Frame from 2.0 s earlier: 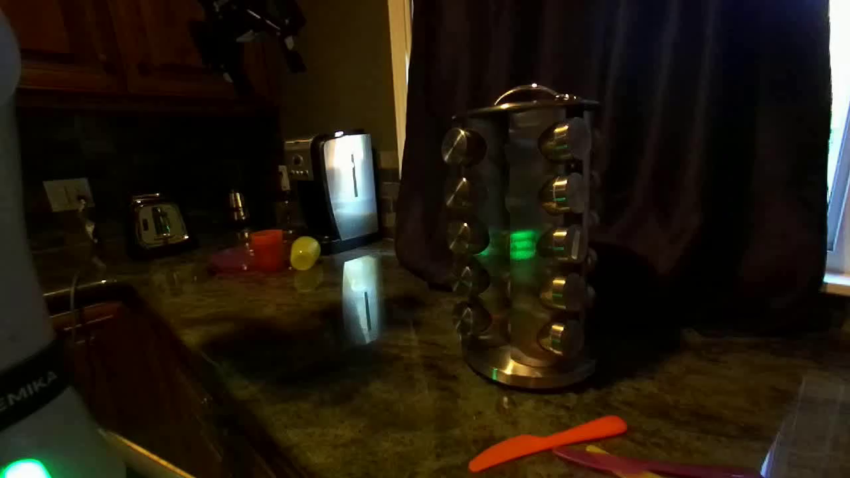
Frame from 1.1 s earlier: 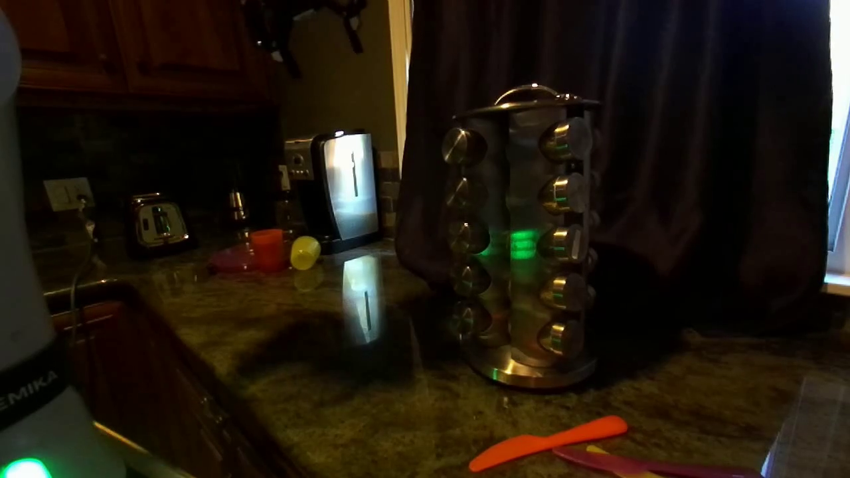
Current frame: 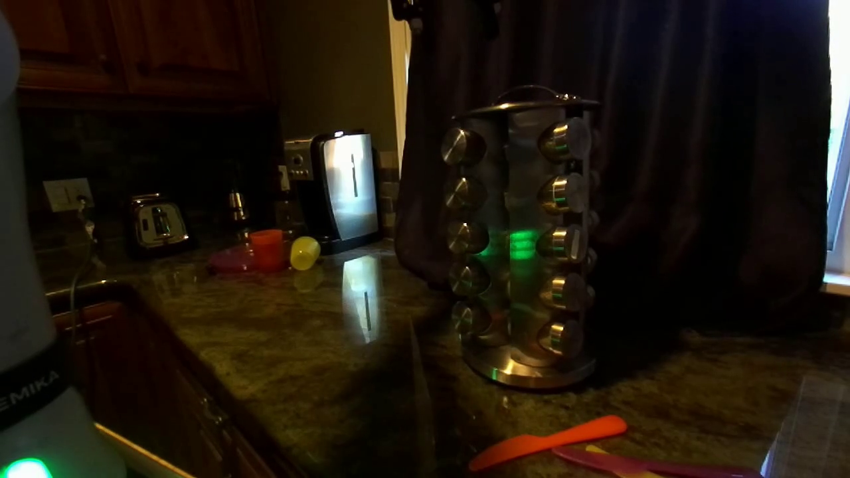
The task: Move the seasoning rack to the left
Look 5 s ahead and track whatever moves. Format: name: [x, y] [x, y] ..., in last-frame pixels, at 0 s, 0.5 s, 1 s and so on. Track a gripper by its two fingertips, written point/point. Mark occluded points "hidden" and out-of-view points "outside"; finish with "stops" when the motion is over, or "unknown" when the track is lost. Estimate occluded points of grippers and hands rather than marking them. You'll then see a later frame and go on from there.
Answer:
steel seasoning rack: [523, 240] [523, 240] [523, 240] [524, 240] [525, 240] [526, 240] [524, 240] [522, 240] [523, 240] [519, 240] [496, 238]
gripper: [493, 37]/[436, 50] [516, 49]/[464, 66] [542, 83]/[496, 96] [539, 94]/[513, 101] [528, 100]/[521, 101] [528, 100]/[521, 101] [528, 102]/[514, 103] [526, 101]/[519, 100] [527, 102]/[520, 101] [520, 101]/[511, 101] [471, 103]/[460, 101]

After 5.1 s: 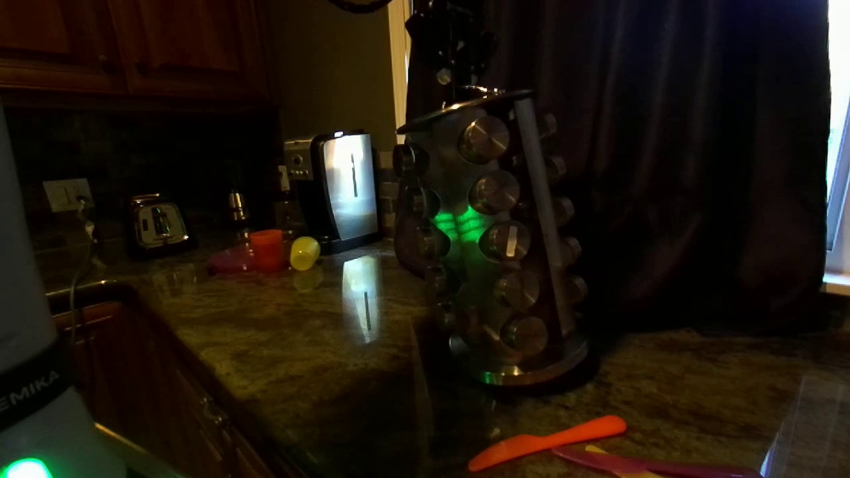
steel seasoning rack: [493, 238] [479, 238] [453, 237] [434, 236] [427, 232] [453, 228] [453, 227] [453, 228] stops
gripper: [467, 103]/[457, 101] [451, 106]/[441, 104] [422, 108]/[411, 104] [400, 112]/[389, 107] [384, 115]/[374, 109] [377, 115]/[368, 109] [379, 112]/[369, 106] [407, 106]/[395, 101] [463, 90]/[422, 79] [498, 76]/[445, 60] [466, 81]/[421, 53]

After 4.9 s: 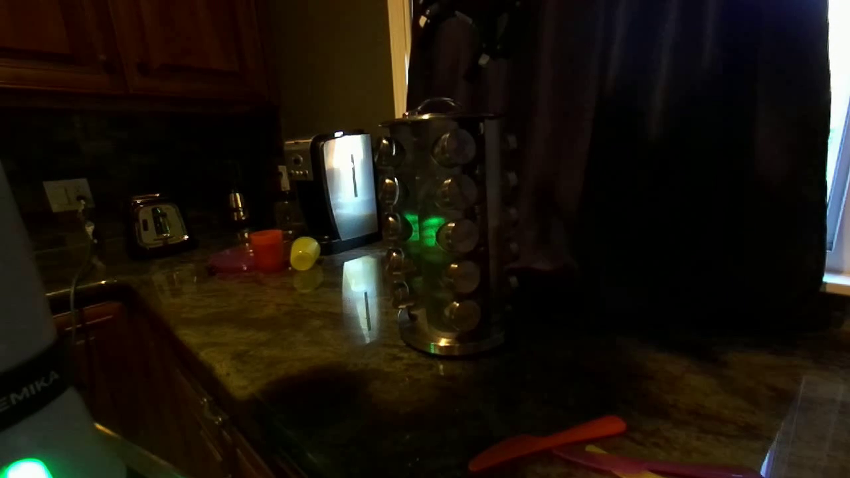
gripper: [466, 81]/[421, 53] [456, 80]/[415, 47] [441, 95]/[416, 52] [458, 82]/[433, 36] [464, 85]/[442, 40] [465, 105]/[445, 60] [458, 109]/[439, 65] [434, 108]/[419, 62] [432, 110]/[417, 63] [433, 111]/[419, 72] [433, 112]/[429, 101]

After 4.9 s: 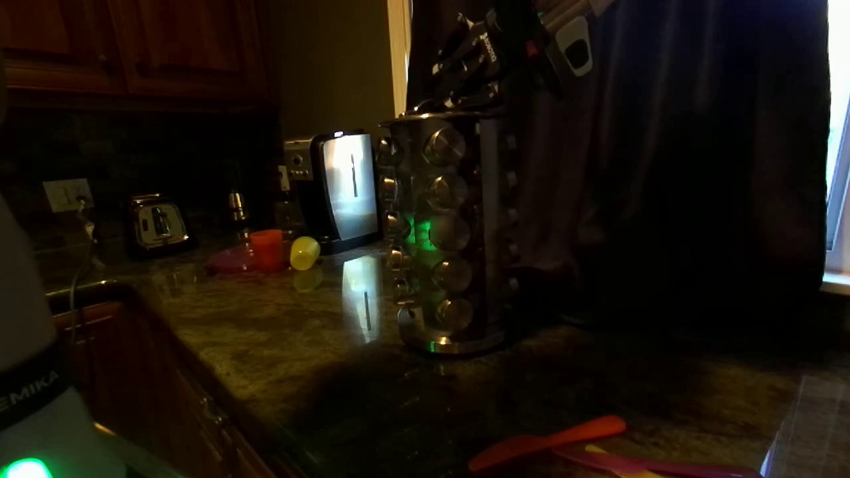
steel seasoning rack: [446, 228] [448, 228] [444, 228] [425, 227] [394, 227] [348, 228] [328, 226] [319, 222] [318, 221] [321, 219] [326, 217]
gripper: [432, 112]/[425, 93] [434, 111]/[431, 104] [430, 111]/[428, 104] [416, 112]/[413, 106] [381, 114]/[378, 108] [333, 116]/[330, 109] [311, 119]/[308, 112] [304, 120]/[301, 114] stops

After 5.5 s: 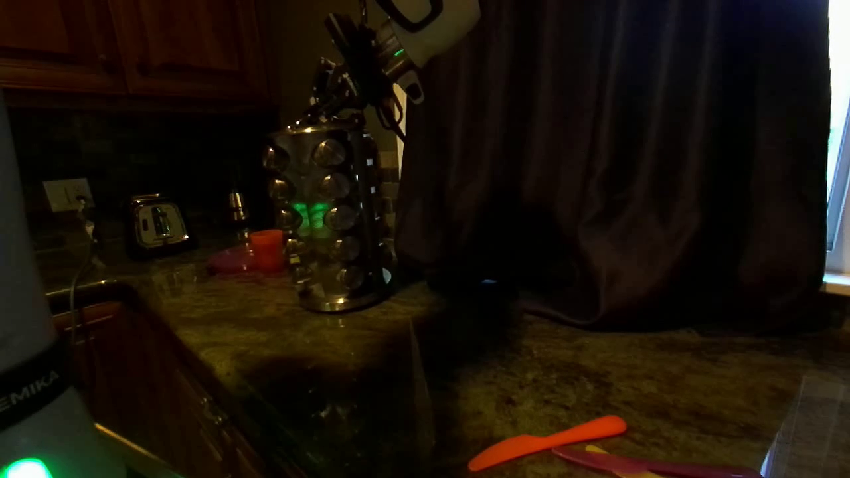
steel seasoning rack: [331, 215] [328, 215] [323, 215] [318, 215] [313, 214] [307, 214] [298, 214] [282, 214] [276, 215] stops
gripper: [309, 124]/[306, 118] [306, 125]/[302, 120] [305, 125]/[302, 120] [302, 126]/[299, 120] [297, 126]/[294, 121] [295, 126]/[292, 121] [284, 127]/[281, 122] [268, 128]/[265, 122] [261, 128]/[257, 123] [263, 129]/[246, 104] [260, 129]/[230, 89]

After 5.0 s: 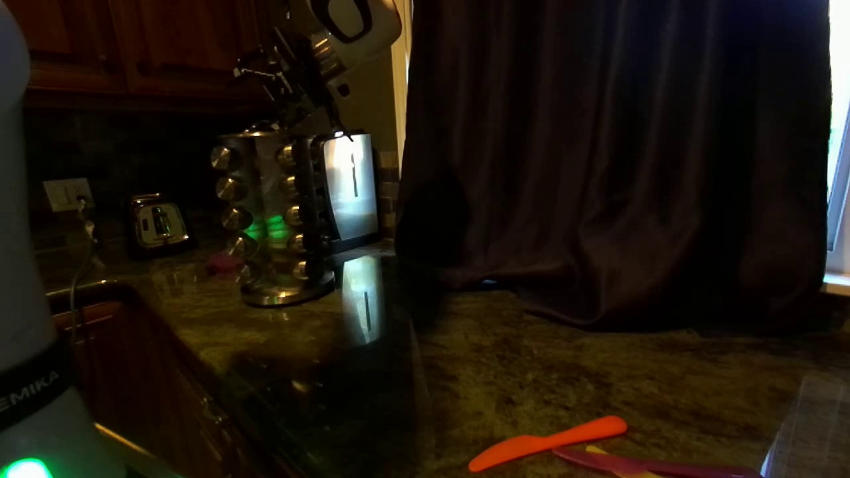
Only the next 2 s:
gripper: [260, 129]/[230, 89] [269, 126]/[232, 92] [297, 116]/[256, 93] [331, 83]/[285, 74] [348, 50]/[298, 54]

